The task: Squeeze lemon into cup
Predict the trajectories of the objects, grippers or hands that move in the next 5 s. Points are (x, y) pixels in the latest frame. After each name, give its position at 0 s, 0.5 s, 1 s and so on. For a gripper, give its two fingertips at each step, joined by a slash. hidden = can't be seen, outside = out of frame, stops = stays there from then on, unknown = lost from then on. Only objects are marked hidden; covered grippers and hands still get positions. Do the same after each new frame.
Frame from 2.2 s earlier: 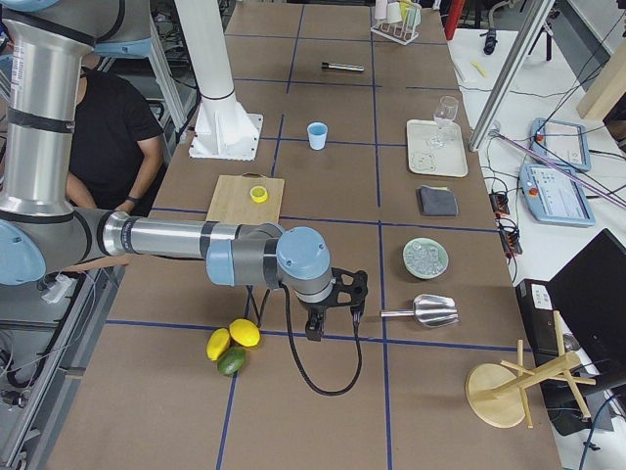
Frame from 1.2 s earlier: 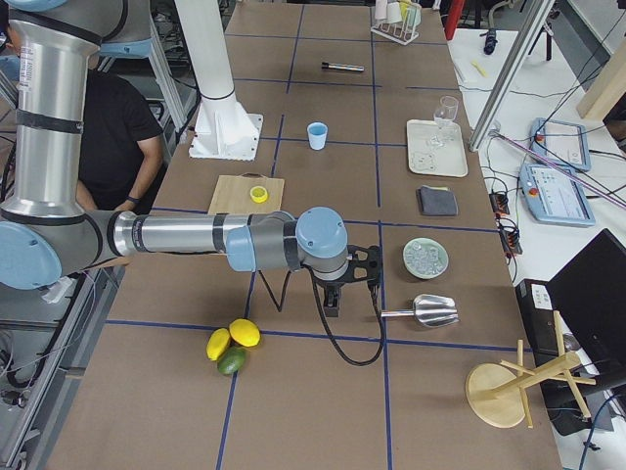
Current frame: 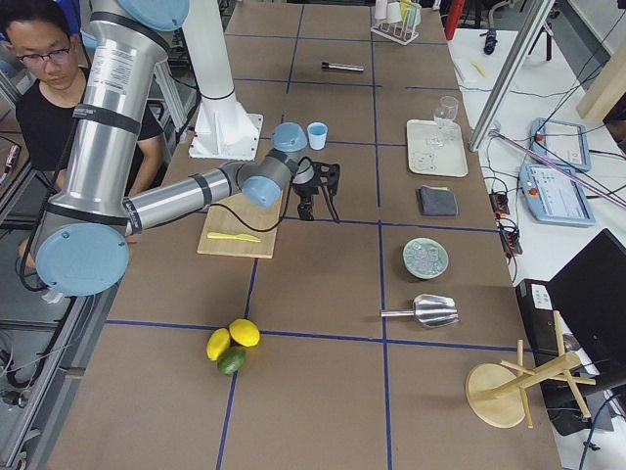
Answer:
robot's right gripper: (315, 195)/(310, 219) (284, 178)/(280, 199) (271, 176)/(266, 195) (265, 179)/(261, 198) (263, 185)/(258, 203) (261, 185)/(256, 203) (261, 185)/(256, 202) (260, 187)/(256, 202) (260, 189)/(257, 201) (260, 188)/(257, 200) (258, 187)/(256, 196)

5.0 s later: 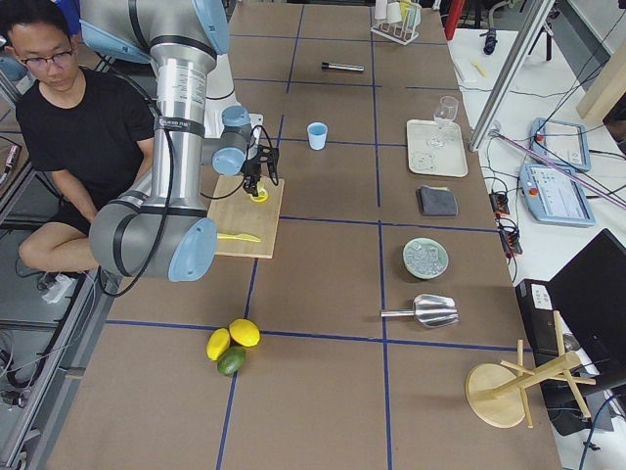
yellow lemon slice: (260, 191) (258, 182) (274, 160) (292, 137) (310, 114) (317, 114) (319, 120) hidden hidden hidden hidden
robot's left gripper: outside outside outside outside outside outside outside outside outside outside (366, 3)/(361, 12)
robot's right gripper: (258, 188)/(256, 196) (257, 180)/(255, 189) (266, 160)/(262, 170) (292, 124)/(288, 132) (311, 108)/(307, 115) (318, 111)/(314, 118) (320, 115)/(317, 122) (318, 118)/(314, 126) (320, 115)/(314, 127) (331, 113)/(323, 128) (354, 128)/(350, 146)

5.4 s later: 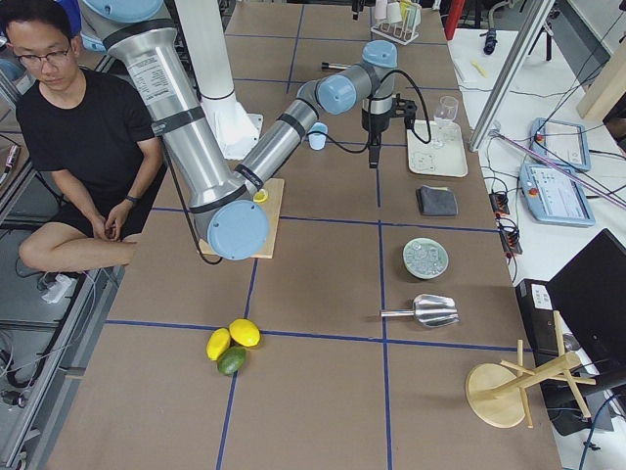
steel muddler with black tip: (342, 67) (342, 67) (342, 67) (343, 66) (344, 65) (345, 64) (354, 58) (363, 53) (361, 56) (350, 67) (340, 78)
robot's left gripper: (360, 10)/(355, 18) (353, 30)/(352, 40) (348, 55)/(346, 65) (349, 61)/(346, 71) (349, 64)/(346, 71) (349, 65)/(348, 68) (360, 54)/(359, 57) (376, 44)/(374, 47) (370, 58)/(368, 61) (358, 73)/(356, 74) (345, 76)/(344, 78)
robot's right gripper: (373, 147)/(372, 167) (387, 161)/(390, 185) (401, 173)/(403, 201) (403, 171)/(405, 200) (405, 168)/(407, 197) (405, 167)/(408, 196) (400, 169)/(402, 198) (395, 186)/(394, 215) (385, 201)/(381, 231) (374, 210)/(369, 240) (371, 214)/(365, 244)

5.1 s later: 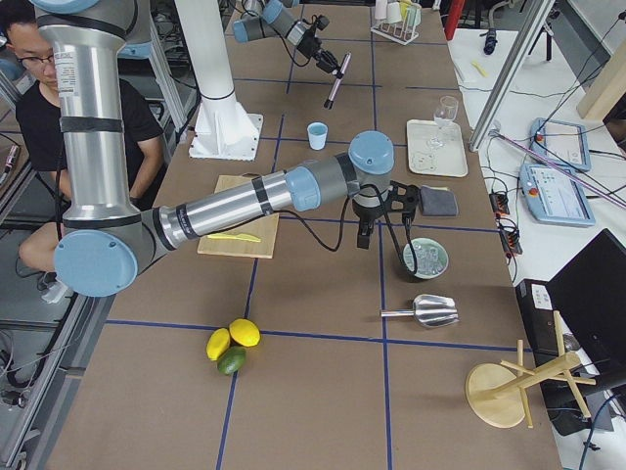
steel muddler with black tip: (337, 80) (334, 88) (330, 97) (327, 104) (327, 110) (326, 115) (327, 106) (343, 88) (353, 69) (352, 59) (340, 59)
robot's left gripper: (343, 75)/(342, 77) (335, 79)/(333, 82) (334, 90)/(332, 94) (334, 99)/(332, 103) (334, 105)/(332, 109) (334, 110)/(332, 114) (332, 104)/(330, 107) (347, 83)/(344, 86) (369, 63)/(366, 66) (356, 56)/(353, 58) (343, 55)/(341, 58)

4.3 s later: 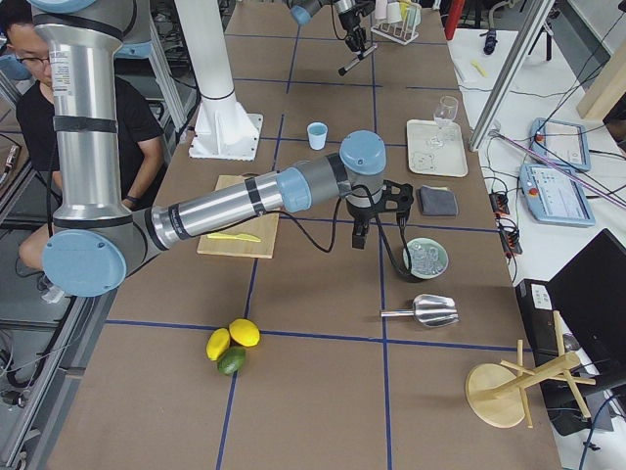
steel muddler with black tip: (358, 59) (346, 59) (333, 59) (332, 62) (334, 66) stops
robot's left gripper: (365, 57)/(362, 59) (348, 55)/(346, 58) (338, 56)/(337, 59) (337, 63)/(337, 66) (339, 64)/(339, 68) (345, 57)/(344, 67) (363, 34)/(360, 44) outside/(370, 8) outside outside outside
robot's right gripper: (367, 213)/(361, 244) (363, 213)/(358, 243) (362, 214)/(356, 245) (362, 213)/(357, 244) (363, 213)/(358, 244) (363, 215)/(359, 246) (354, 242)/(352, 274) (340, 290)/(339, 324) (340, 299)/(339, 335) stops

